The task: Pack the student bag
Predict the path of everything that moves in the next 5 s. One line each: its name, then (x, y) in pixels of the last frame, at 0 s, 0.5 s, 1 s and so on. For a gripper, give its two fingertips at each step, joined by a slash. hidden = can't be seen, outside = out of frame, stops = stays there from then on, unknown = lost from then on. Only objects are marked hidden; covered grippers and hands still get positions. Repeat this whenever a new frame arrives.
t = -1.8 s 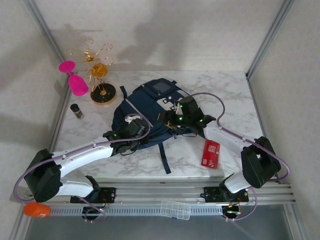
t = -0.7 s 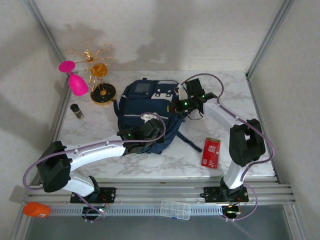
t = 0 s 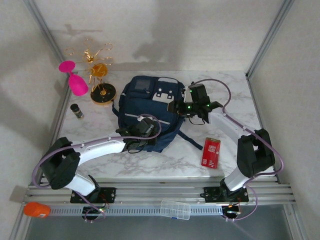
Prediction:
navy blue backpack: (151, 113) (151, 113) (151, 113) (151, 113) (158, 112) (159, 111) (159, 110) (158, 109) stops
robot's left gripper: (152, 136)/(154, 136) (152, 136)/(152, 136) (152, 130)/(152, 130) (150, 130)/(150, 130) (163, 127)/(163, 127) (138, 129)/(138, 129) (135, 122)/(135, 122) (143, 125)/(151, 125) (179, 150)/(188, 150) (183, 151)/(191, 150) (186, 151)/(192, 150)
robot's right gripper: (168, 109)/(174, 111) (164, 121)/(171, 125) (160, 122)/(165, 126) (160, 120)/(161, 121) (180, 110)/(180, 110) (181, 110)/(181, 110) (180, 108)/(180, 108) (180, 107)/(190, 110) (209, 129)/(223, 140) (210, 146)/(222, 159) (201, 143)/(212, 156)

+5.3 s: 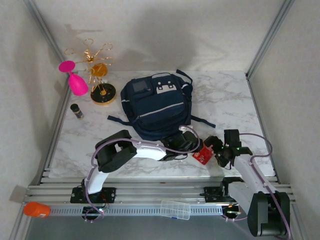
navy blue backpack: (158, 106) (158, 106) (158, 106) (158, 106) (158, 106) (158, 107) (158, 108) (158, 109) (160, 112) (162, 117) (162, 118)
flat red packet: (206, 151) (206, 150) (206, 146) (206, 139) (205, 130) (200, 128) (196, 127) (192, 125) (186, 120) (180, 115) (178, 114)
robot's left gripper: (199, 143)/(202, 143) (200, 145)/(200, 145) (200, 144)/(200, 144) (198, 143)/(198, 143) (177, 116)/(186, 118) (156, 115)/(168, 122) (153, 110)/(164, 117) (154, 106)/(157, 108) (161, 106)/(161, 106) (176, 107)/(176, 107) (172, 105)/(172, 105)
robot's right gripper: (206, 144)/(216, 158) (203, 142)/(211, 154) (203, 143)/(208, 150) (206, 145)/(206, 145) (204, 130)/(204, 130) (199, 128)/(199, 128) (198, 128)/(198, 128) (197, 127)/(198, 127) (188, 123)/(188, 124) (185, 113)/(185, 114) (174, 111)/(177, 115)

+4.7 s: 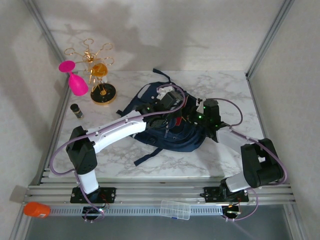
robot's left gripper: (175, 106)/(175, 106) (172, 105)/(172, 105) (173, 105)/(173, 105) (172, 109)/(179, 108) (149, 123)/(157, 118) (148, 124)/(151, 120) (152, 121)/(152, 121) (152, 120)/(152, 120) (152, 120)/(152, 120) (149, 115)/(149, 115) (142, 103)/(146, 101)
robot's right gripper: (179, 112)/(180, 113) (178, 109)/(183, 114) (176, 116)/(176, 116) (190, 112)/(193, 115) (185, 123)/(193, 126) (160, 141)/(170, 140) (158, 139)/(164, 138) (166, 137)/(169, 137) (166, 137)/(168, 137) (175, 135)/(175, 135) (154, 135)/(154, 135)

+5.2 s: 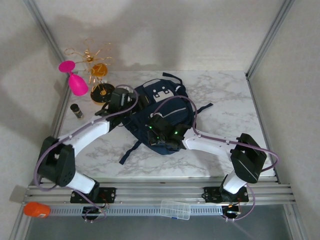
navy blue backpack: (158, 115) (157, 115) (157, 115) (157, 115) (159, 115) (160, 115) (161, 116) (162, 116) (162, 114) (163, 112) (164, 111)
robot's left gripper: (139, 103)/(146, 100) (138, 128)/(144, 121) (142, 128)/(145, 124) (145, 123)/(145, 123) (133, 119)/(133, 119) (132, 112)/(137, 109) (135, 126)/(142, 119) (139, 126)/(140, 123) (139, 121)/(139, 121) (139, 117)/(140, 117) (140, 116)/(144, 113)
robot's right gripper: (151, 135)/(151, 135) (152, 136)/(152, 136) (152, 136)/(152, 136) (154, 135)/(154, 135) (165, 132)/(165, 132) (153, 136)/(153, 136) (152, 136)/(152, 136) (152, 136)/(152, 136) (158, 135)/(158, 135) (178, 128)/(178, 128) (182, 120)/(187, 120)

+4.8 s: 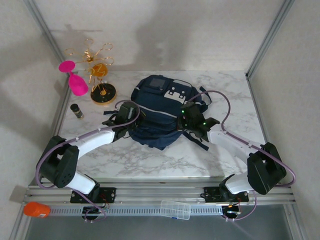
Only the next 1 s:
robot's left gripper: (141, 115)/(141, 115) (127, 117)/(139, 108) (79, 125)/(95, 114)
robot's right gripper: (181, 122)/(181, 122) (194, 109)/(211, 114) (221, 115)/(237, 122)

